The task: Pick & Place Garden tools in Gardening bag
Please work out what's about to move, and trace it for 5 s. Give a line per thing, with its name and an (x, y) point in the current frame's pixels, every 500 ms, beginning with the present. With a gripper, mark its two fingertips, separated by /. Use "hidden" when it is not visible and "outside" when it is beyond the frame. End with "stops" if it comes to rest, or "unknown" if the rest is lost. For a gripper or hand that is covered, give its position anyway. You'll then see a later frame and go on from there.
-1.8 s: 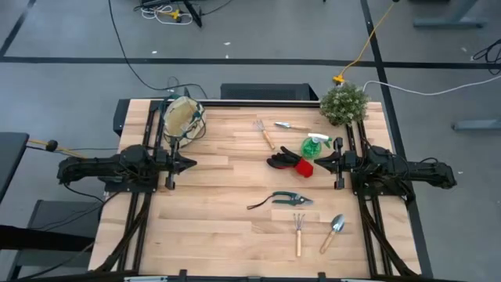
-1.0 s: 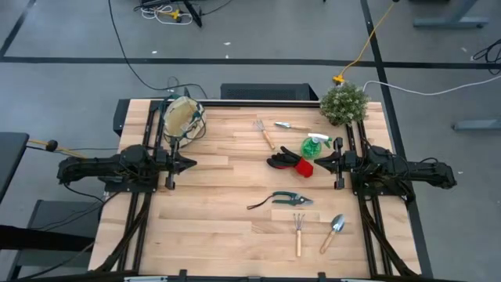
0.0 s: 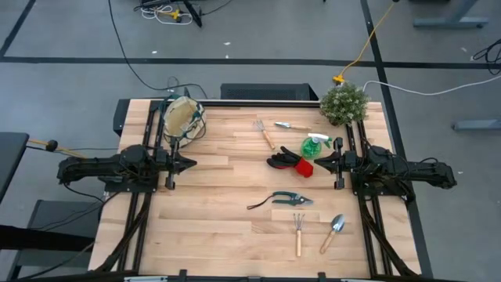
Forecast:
robot's right gripper: (314, 162)/(314, 161) (314, 162)/(314, 161) (314, 162)/(314, 161) (314, 162)/(314, 161) (314, 162)/(314, 161) (314, 160)/(314, 159) (315, 157)/(315, 156) (321, 149)/(321, 149) (330, 137)/(330, 137) (328, 122)/(328, 122) (317, 117)/(317, 117)

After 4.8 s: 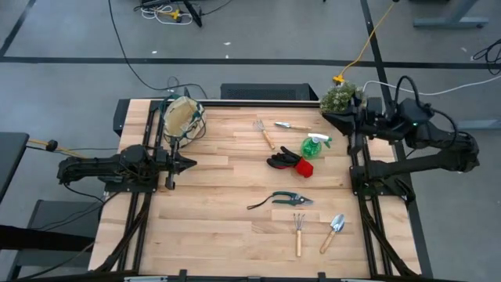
robot's right gripper: (321, 115)/(321, 115) (315, 118)/(315, 118) (315, 120)/(315, 120) (316, 112)/(316, 112) (327, 108)/(327, 108) (329, 110)/(329, 110) (333, 126)/(334, 124) (332, 140)/(335, 131) (327, 146)/(331, 133) (323, 146)/(327, 133) (322, 145)/(327, 132)

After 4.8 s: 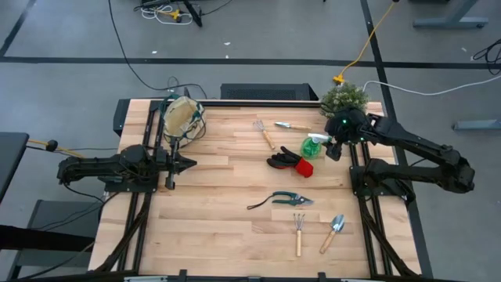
green spray bottle: (314, 146) (314, 146) (314, 146) (314, 144) (315, 143) (316, 132) (311, 129) (297, 138) (281, 148) (264, 149) (250, 147)
robot's right gripper: (322, 144)/(327, 131) (322, 144)/(326, 133) (323, 142)/(326, 135) (324, 140)/(325, 137) (324, 140)/(325, 137) (327, 128)/(328, 126) (324, 123)/(325, 121) (308, 138)/(308, 135) (293, 144)/(293, 141) (278, 140)/(277, 137) (260, 138)/(260, 135)

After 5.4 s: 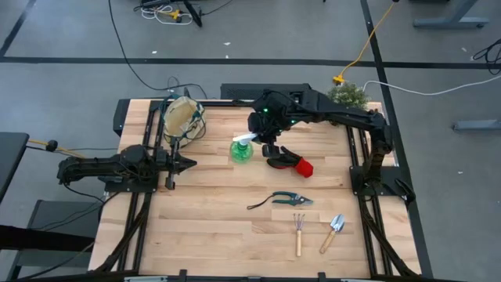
robot's left gripper: (197, 163)/(197, 164) (197, 163)/(197, 164) (197, 163)/(197, 164) (197, 161)/(197, 162) (197, 160)/(197, 161) (192, 155)/(192, 155) (198, 148)/(198, 149) (211, 146)/(211, 147) (220, 138)/(221, 144) (232, 132)/(234, 144) (240, 132)/(242, 144)

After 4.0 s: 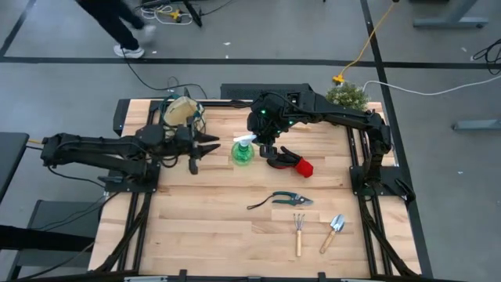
green spray bottle: (243, 150) (243, 150) (243, 150) (243, 150) (243, 150) (243, 150) (243, 151) (243, 152) (243, 152) (241, 146) (234, 134)
robot's left gripper: (220, 138)/(221, 144) (232, 132)/(234, 144) (240, 132)/(242, 144) (244, 134)/(246, 146) (246, 136)/(247, 146) (246, 138)/(247, 144) (247, 139)/(247, 143) (247, 139)/(247, 143) (246, 139)/(247, 143) (244, 136)/(244, 139) (229, 115)/(230, 118)
robot's right gripper: (254, 142)/(254, 139) (254, 142)/(254, 139) (253, 142)/(253, 139) (253, 141)/(253, 138) (253, 141)/(253, 138) (253, 141)/(253, 139) (253, 142)/(253, 139) (253, 142)/(253, 139) (253, 145)/(253, 135) (261, 139)/(261, 127) (264, 133)/(264, 123)

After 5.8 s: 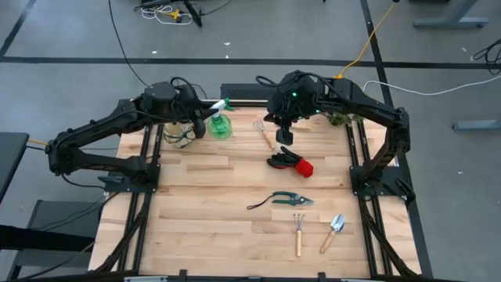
green spray bottle: (220, 121) (216, 114) (213, 107) (205, 99) (186, 95) (179, 101) (179, 106) (182, 110) (185, 109) stops
robot's left gripper: (216, 107)/(217, 110) (215, 105)/(216, 108) (213, 101)/(215, 103) (200, 85)/(202, 87) (183, 80)/(185, 82) (177, 87)/(180, 89) (177, 90)/(180, 92) (185, 92)/(188, 93) stops
robot's right gripper: (266, 119)/(266, 119) (269, 119)/(269, 119) (286, 120)/(286, 120) stops

